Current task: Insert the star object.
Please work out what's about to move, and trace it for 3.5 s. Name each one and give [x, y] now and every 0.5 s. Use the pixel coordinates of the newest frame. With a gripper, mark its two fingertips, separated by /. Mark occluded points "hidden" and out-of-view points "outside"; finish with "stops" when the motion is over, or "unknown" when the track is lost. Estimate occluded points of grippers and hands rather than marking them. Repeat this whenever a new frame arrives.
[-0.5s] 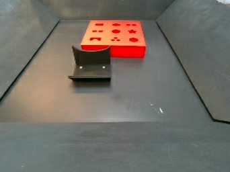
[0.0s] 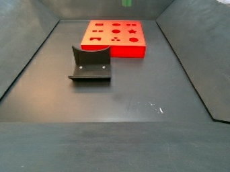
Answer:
green star peg: [127, 3] [129, 7] [131, 11] [133, 14] [134, 15] [136, 16] [137, 16] [138, 19]
red block with shaped holes: [114, 38] [114, 38] [114, 38] [114, 38] [115, 38] [116, 38] [117, 38] [119, 38]
robot gripper: outside outside outside outside outside [131, 2]/[143, 3] [131, 8]/[143, 9] [132, 14]/[144, 14]

